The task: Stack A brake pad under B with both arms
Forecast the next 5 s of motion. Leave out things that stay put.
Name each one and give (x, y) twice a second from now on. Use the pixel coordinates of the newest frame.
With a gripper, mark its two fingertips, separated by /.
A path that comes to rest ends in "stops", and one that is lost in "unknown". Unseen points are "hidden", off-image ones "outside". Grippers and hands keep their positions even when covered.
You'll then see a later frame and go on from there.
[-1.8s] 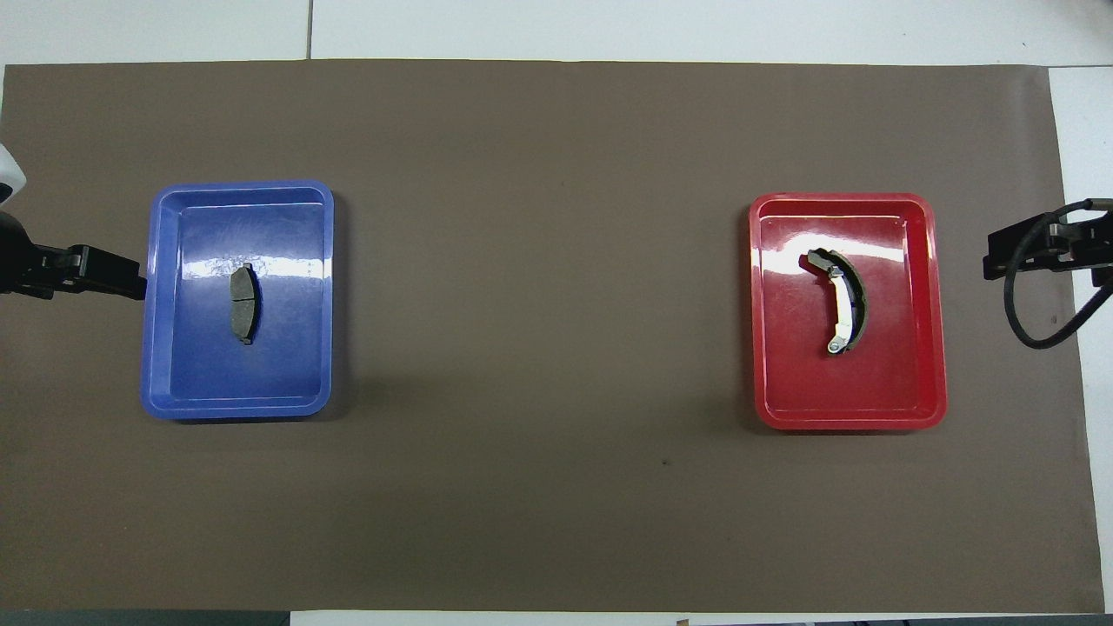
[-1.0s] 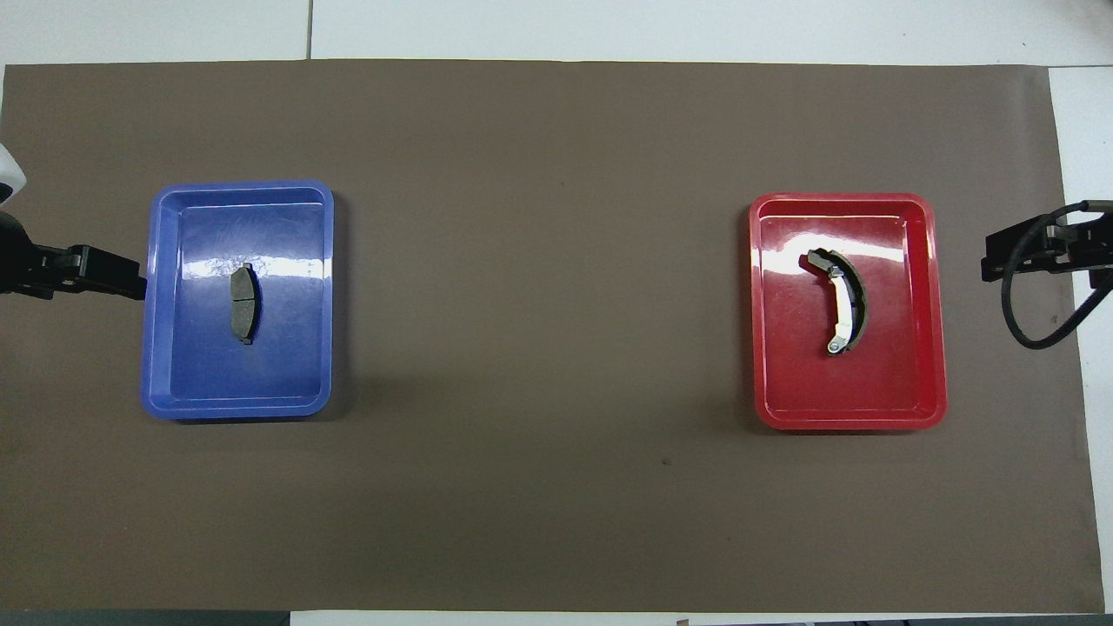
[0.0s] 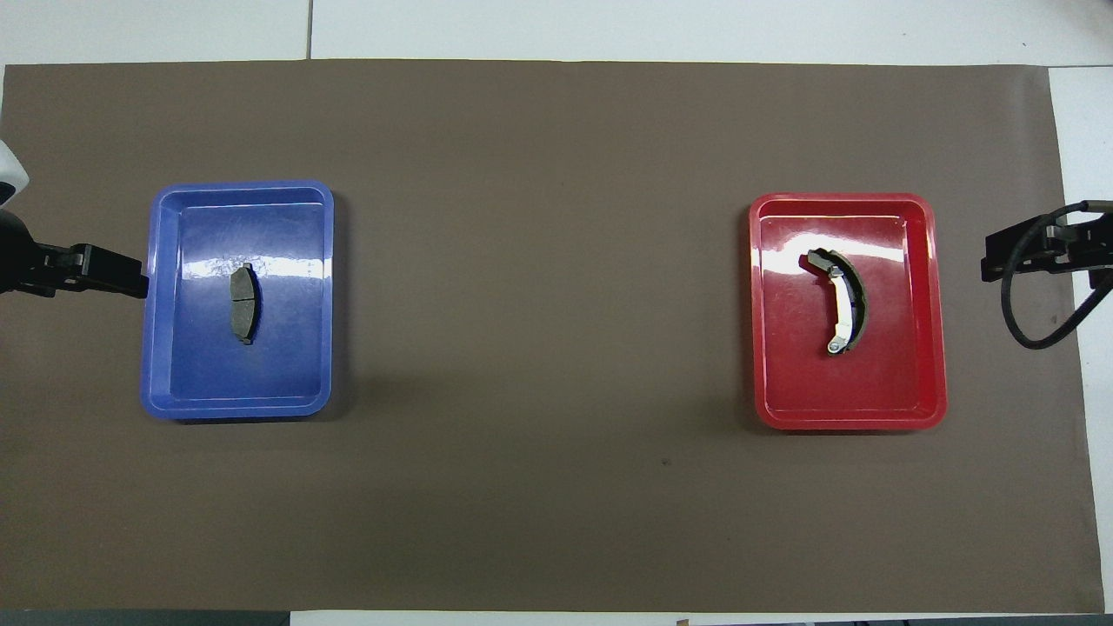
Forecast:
dark grey flat brake pad: (244, 304) (244, 304) (244, 304) (244, 304) (243, 305) (239, 299) (316, 293) (465, 316) (528, 332) stops
robot's left gripper: (132, 282)/(44, 282) (172, 272)/(92, 272) (233, 268)/(166, 269) (263, 273)/(203, 274) (266, 285)/(217, 285) (244, 288)/(219, 288) (313, 259)/(287, 256) (501, 301)/(474, 301) (543, 310)/(518, 313) (553, 307)/(509, 314) (471, 262)/(409, 267)
robot's right gripper: (1095, 276)/(991, 269) (1095, 276)/(991, 269) (1093, 277)/(989, 271) (1091, 280)/(988, 274) (1090, 281)/(988, 274) (1091, 281)/(988, 274) (1068, 274)/(970, 268) (967, 279)/(893, 278) (896, 289)/(835, 290) (870, 298)/(815, 301) (855, 300)/(828, 303)

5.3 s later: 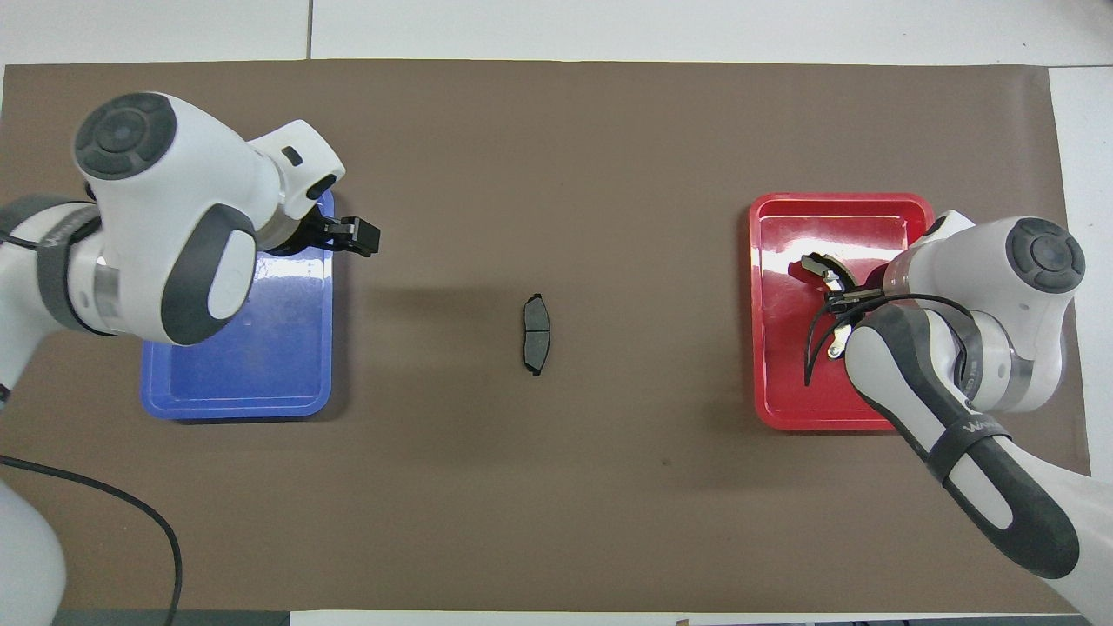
curved black and silver brake shoe: (837, 304) (744, 290) (611, 319) (558, 328) (545, 332) stops
robot's left gripper: (365, 243)/(297, 240) (205, 236)/(130, 224) (131, 268)/(47, 255) (127, 280)/(42, 266) stops
robot's right gripper: (856, 304)/(829, 306) (767, 290)/(737, 291) (634, 323)/(605, 322) (569, 338)/(542, 335) (569, 336)/(542, 333) (582, 335)/(530, 330) (633, 300)/(570, 289) (812, 245)/(738, 227) (976, 254)/(888, 240) (1080, 261)/(977, 249) (1098, 259)/(992, 250)

